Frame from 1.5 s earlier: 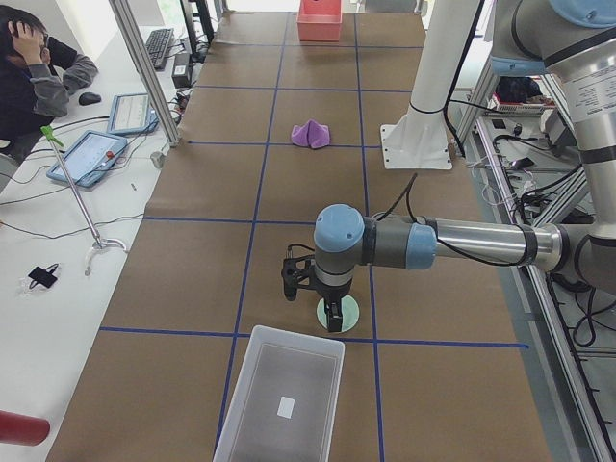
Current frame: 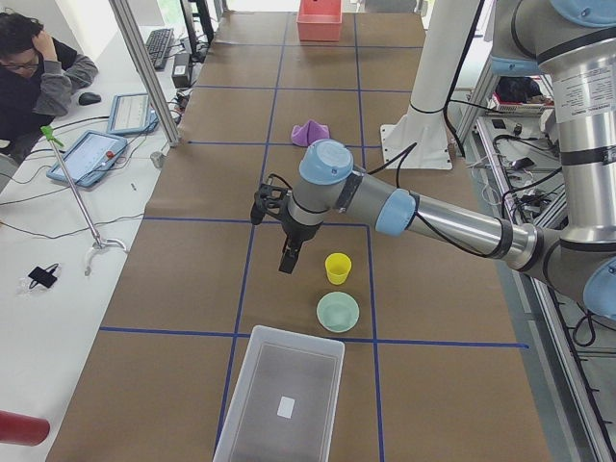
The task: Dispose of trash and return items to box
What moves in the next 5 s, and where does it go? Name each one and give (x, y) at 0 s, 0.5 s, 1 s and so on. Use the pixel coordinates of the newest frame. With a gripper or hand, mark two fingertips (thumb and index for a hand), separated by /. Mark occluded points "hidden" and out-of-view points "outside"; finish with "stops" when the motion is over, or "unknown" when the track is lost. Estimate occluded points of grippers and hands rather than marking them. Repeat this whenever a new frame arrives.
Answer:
yellow cup: (338, 269) (338, 269) (338, 269) (338, 269) (338, 269) (338, 268) (338, 268) (338, 267) (331, 278) (321, 298) (311, 320)
hand on the left: outside outside (13, 40)/(15, 27) (3, 40)/(3, 31) (1, 40)/(5, 28) (0, 41)/(5, 28) (0, 42)/(3, 31) (0, 44)/(1, 33) stops
robot's left gripper: (283, 270)/(292, 239) (289, 268)/(299, 238) (301, 275)/(312, 247) (305, 285)/(313, 259) (319, 288)/(327, 263) (325, 286)/(333, 265) (329, 278)/(331, 273) (333, 274)/(334, 272) (338, 266)/(338, 265) (325, 280)/(325, 280) (299, 329)/(300, 328)

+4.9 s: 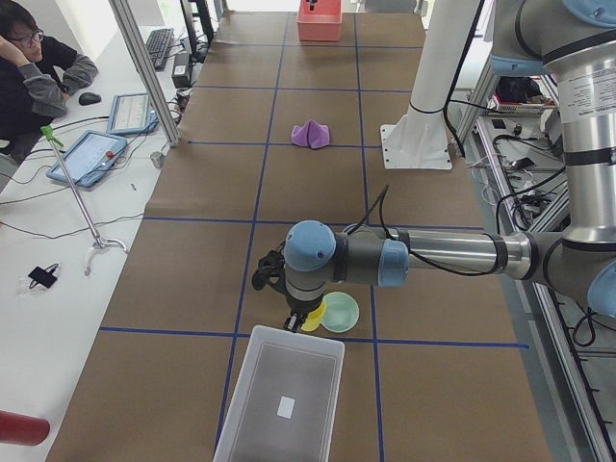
yellow cup: (312, 315) (309, 355) (307, 391) (309, 380) hidden hidden hidden (311, 374) stops
robot's left gripper: (302, 321)/(303, 320) (294, 380)/(295, 379) (301, 400)/(302, 399) (295, 384)/(295, 383) (306, 379)/(307, 378) (309, 379)/(310, 378) (296, 384)/(306, 356) (279, 350)/(294, 318) (281, 316)/(299, 287) (299, 303)/(314, 277) (305, 326)/(321, 302)

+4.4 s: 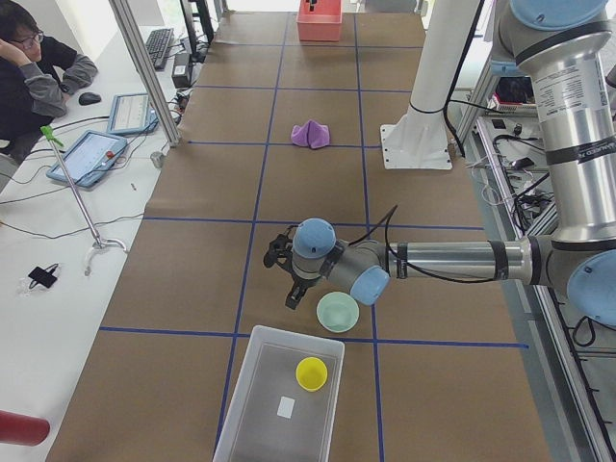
pale green bowl: (338, 312) (338, 312) (338, 312) hidden hidden hidden hidden hidden hidden (273, 379) (282, 407)
robot's left gripper: (295, 303)/(311, 277) (304, 324)/(320, 299) (309, 324)/(328, 303) (317, 321)/(336, 305) (326, 312)/(328, 310) (329, 295)/(330, 295) (315, 292)/(316, 292) (300, 314)/(300, 313) (261, 371)/(262, 370) (258, 434)/(259, 432) (277, 460)/(277, 459)

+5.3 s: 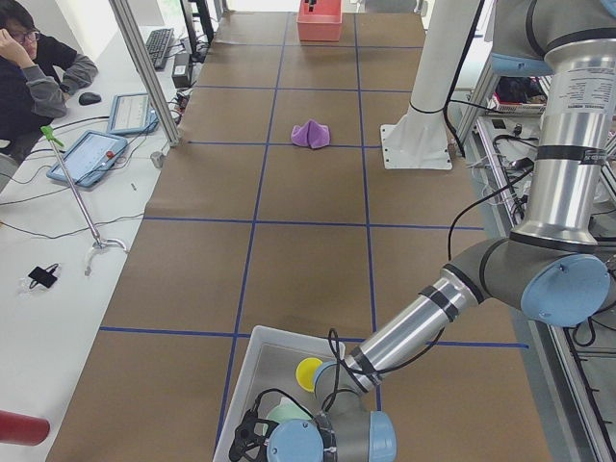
robot's left gripper: (280, 457)/(280, 456) (267, 456)/(276, 435) (232, 425)/(252, 385) (240, 353)/(250, 315) (253, 322)/(259, 286) (260, 321)/(266, 285) (268, 323)/(274, 287) (273, 326)/(279, 290) stops
robot's right gripper: (308, 12)/(304, 4) (308, 12)/(304, 4) (308, 12)/(304, 4) (307, 15)/(304, 7) (295, 34)/(295, 27) (294, 70)/(297, 61) (311, 100)/(313, 89) (315, 122)/(316, 109) (314, 126)/(314, 117) (311, 122)/(311, 122) (310, 121)/(310, 120)

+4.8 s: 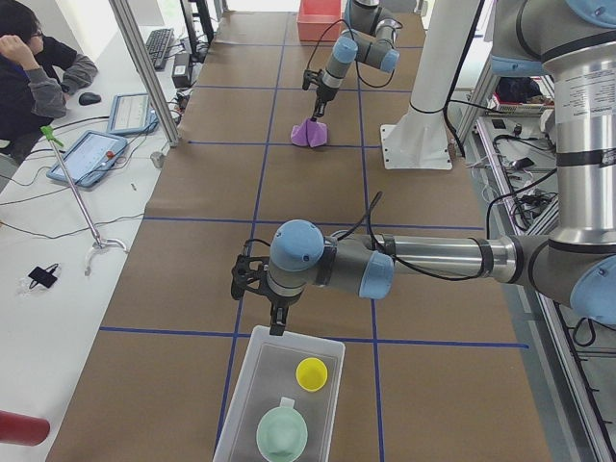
purple cloth: (309, 134) (302, 114) (295, 94) (291, 72) (294, 40) (297, 8) (305, 3) (316, 3) (321, 6) (324, 9) (323, 14)
hand on the left: (2, 46)/(3, 37) outside outside outside outside (41, 108)/(48, 113) (41, 105)/(48, 110) (41, 102)/(47, 106) (44, 101)/(50, 106) (47, 103)/(54, 108) (49, 105)/(55, 109)
hand on the right: outside outside outside (38, 54)/(34, 40) (39, 77)/(40, 74) (41, 99)/(46, 107) (38, 110)/(43, 119) (33, 117)/(38, 126) (33, 120)/(37, 130) (37, 122)/(40, 131) outside
robot's left gripper: (275, 326)/(280, 290) (275, 326)/(280, 290) (284, 338)/(287, 302) (310, 347)/(311, 312) (317, 331)/(318, 298) stops
robot's right gripper: (311, 122)/(311, 122) (307, 108)/(307, 108) (295, 76)/(295, 76) (285, 50)/(285, 50) (286, 11)/(286, 11) outside outside outside outside outside outside

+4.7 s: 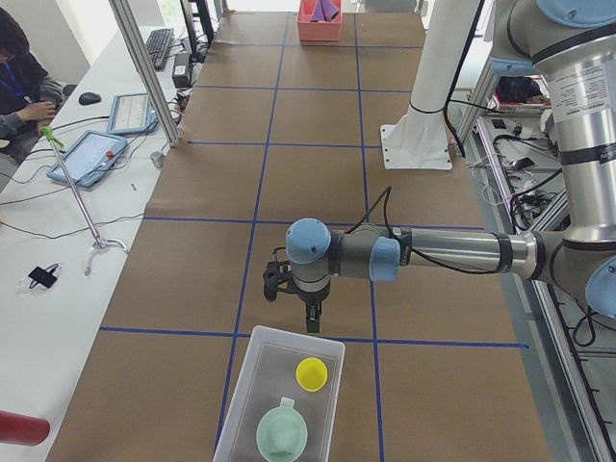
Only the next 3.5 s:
robot's right gripper: outside outside (308, 1)/outside (315, 6)/outside stops

